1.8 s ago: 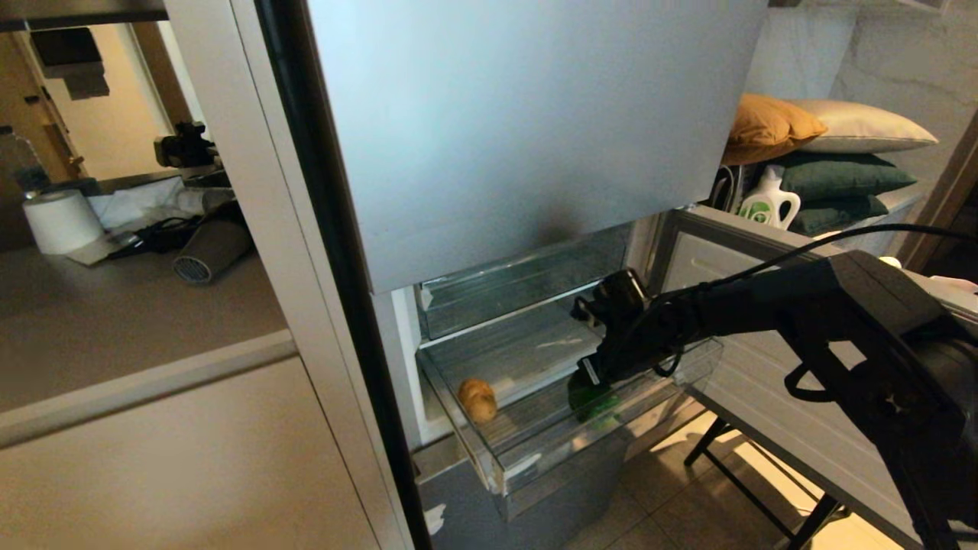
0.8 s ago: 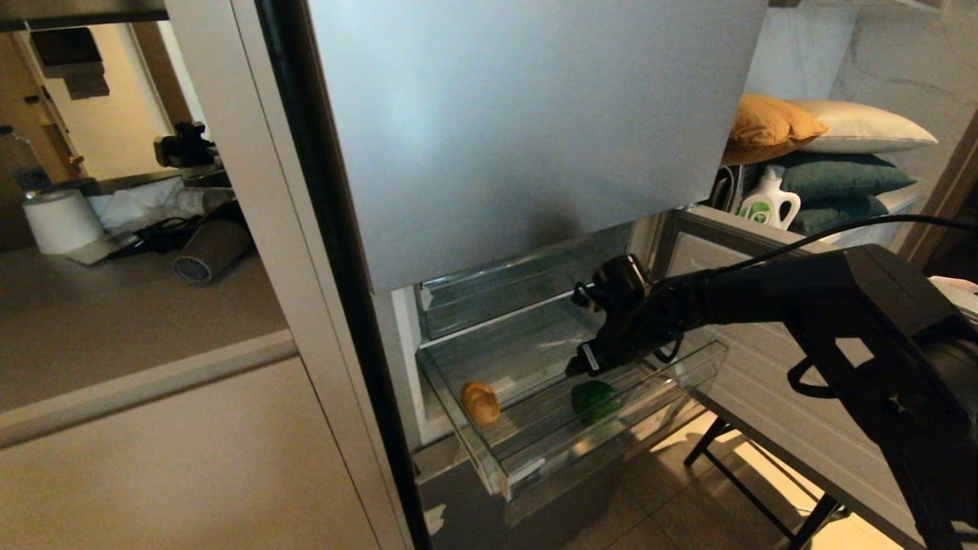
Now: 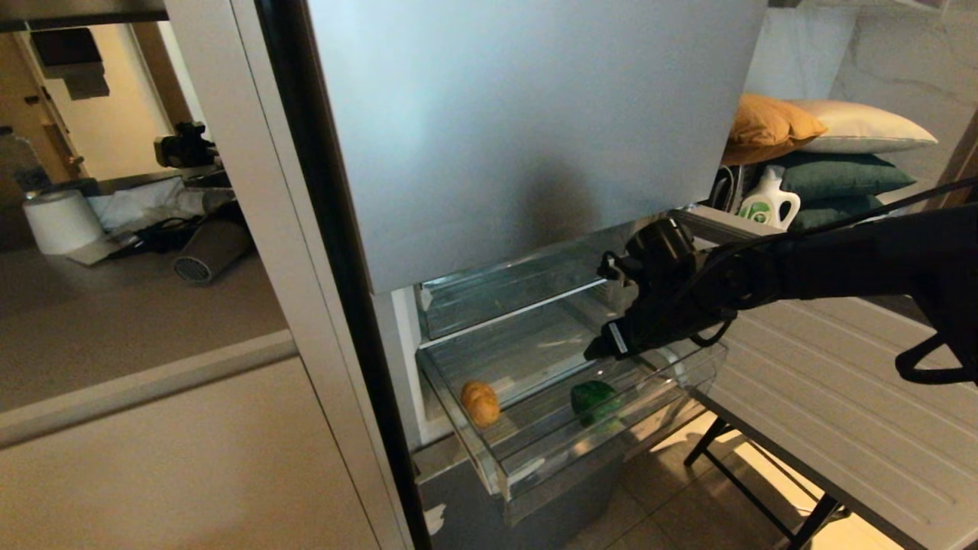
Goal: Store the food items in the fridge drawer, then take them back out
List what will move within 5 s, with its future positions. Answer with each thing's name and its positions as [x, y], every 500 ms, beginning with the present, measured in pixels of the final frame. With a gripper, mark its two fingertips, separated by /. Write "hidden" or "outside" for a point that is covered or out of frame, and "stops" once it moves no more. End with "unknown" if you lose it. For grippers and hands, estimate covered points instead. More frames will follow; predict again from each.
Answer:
robot's right gripper: [585, 349]/[638, 332] [590, 356]/[644, 339] [591, 367]/[645, 348] [585, 379]/[637, 360] [580, 391]/[631, 373] [578, 400]/[627, 382] [576, 409]/[624, 390] [569, 407]/[617, 389] [569, 410]/[617, 394] [569, 413]/[618, 397] [565, 384]/[615, 368]

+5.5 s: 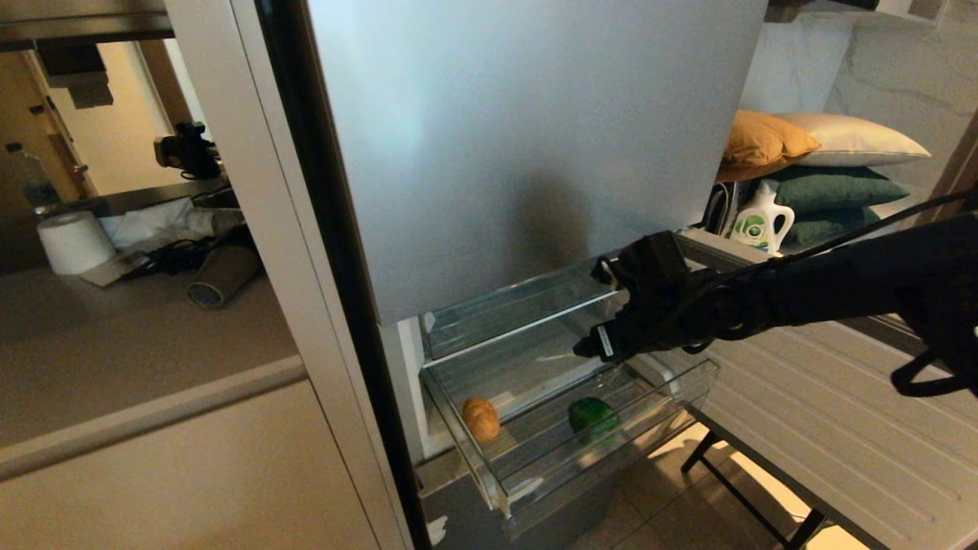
green bell pepper: [591, 419] [591, 419] [591, 419] [591, 419] [592, 422] [597, 442] [604, 475] [607, 484] stops
robot's right gripper: [575, 344]/[630, 329] [637, 380]/[702, 357] [767, 434]/[846, 402] [947, 531]/outside outside outside outside [898, 538]/[973, 499] [681, 465]/[747, 439] [616, 460]/[669, 431] [592, 473]/[643, 443]

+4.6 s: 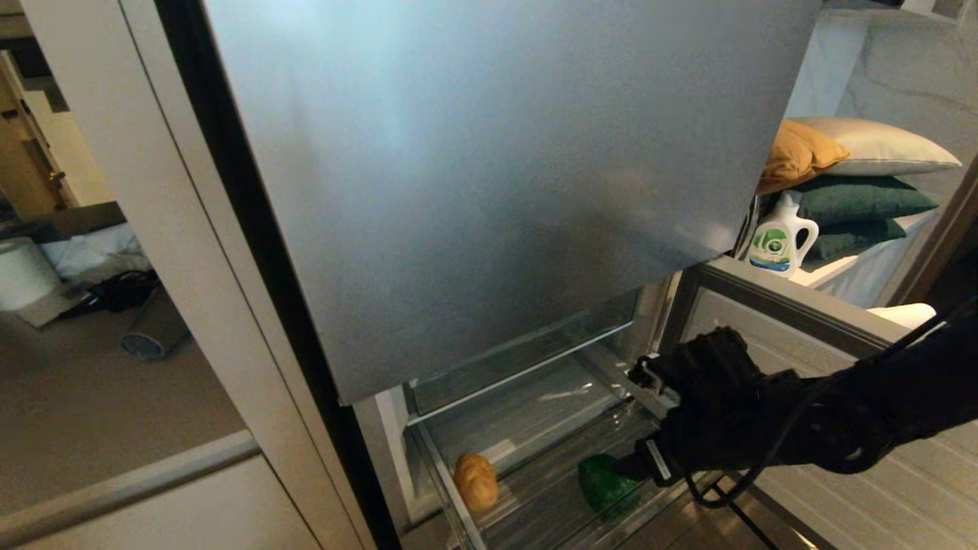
robot's right gripper: [610, 461]/[663, 432] [587, 472]/[637, 442] [581, 470]/[631, 441] [574, 467]/[624, 440] [576, 470]/[625, 443] [580, 476]/[629, 449] [582, 483]/[631, 455] [585, 486]/[634, 457] [585, 484]/[634, 456] [595, 478]/[627, 459] [590, 463]/[621, 446]

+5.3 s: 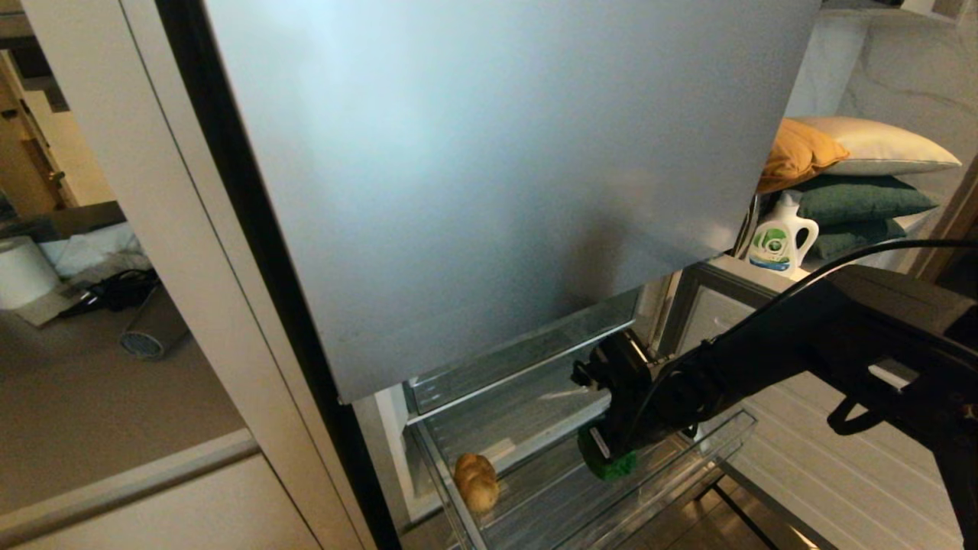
green bell pepper: [607, 451] [604, 428] [622, 429] [664, 439] [702, 442] [731, 450] [744, 461] [753, 473] stops
robot's right gripper: [587, 446]/[618, 429] [584, 423]/[617, 405] [603, 427]/[639, 406] [648, 436]/[687, 414] [682, 431]/[726, 415] [712, 444]/[759, 427] [721, 459]/[768, 441] [728, 470]/[774, 451] stops

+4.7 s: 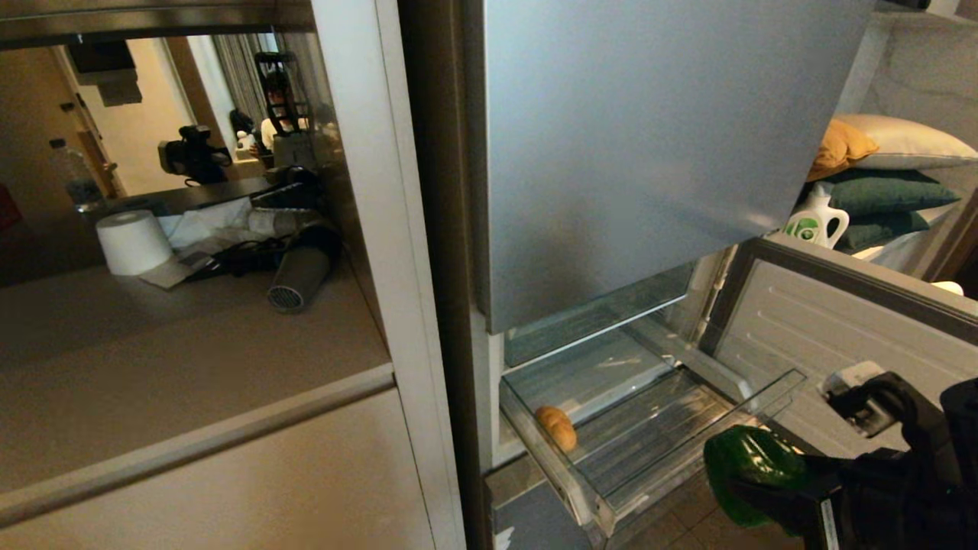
green bell pepper: [755, 475] [751, 472] [750, 480] [755, 494] [749, 502] [674, 442] [567, 306] [578, 293] [576, 284] stops
robot's right gripper: [728, 474]/[774, 454] [726, 471]/[771, 451] [728, 481]/[772, 460] [730, 488]/[774, 467] [740, 533]/[779, 494] [647, 440]/[684, 396] [547, 303]/[593, 287] [558, 286]/[599, 277] [555, 281]/[595, 273] [550, 282]/[605, 269] [553, 266]/[617, 251]

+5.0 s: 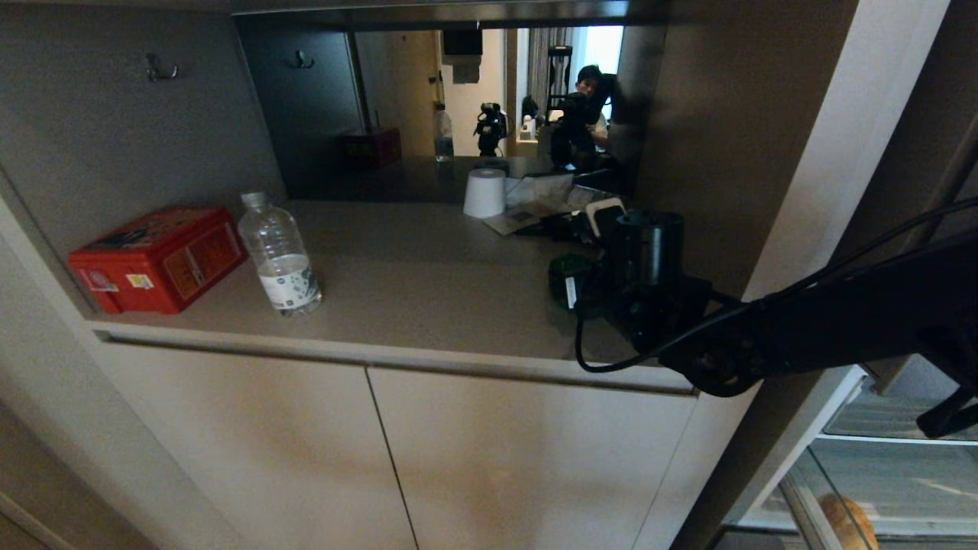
green bell pepper: [578, 283] [578, 283] [578, 283] [578, 283] [578, 283] [578, 283] [578, 283] [516, 283] [368, 296] [311, 304] [304, 306]
robot's right gripper: [553, 266]/[617, 251] [561, 267]/[632, 249] [594, 335]/[640, 316] [707, 408]/[709, 406] [734, 487]/[735, 485] [853, 482]/[855, 481] [912, 508]/[914, 508] [910, 513]/[913, 513] [903, 514]/[905, 514] [819, 469]/[821, 468] [697, 424]/[698, 424]

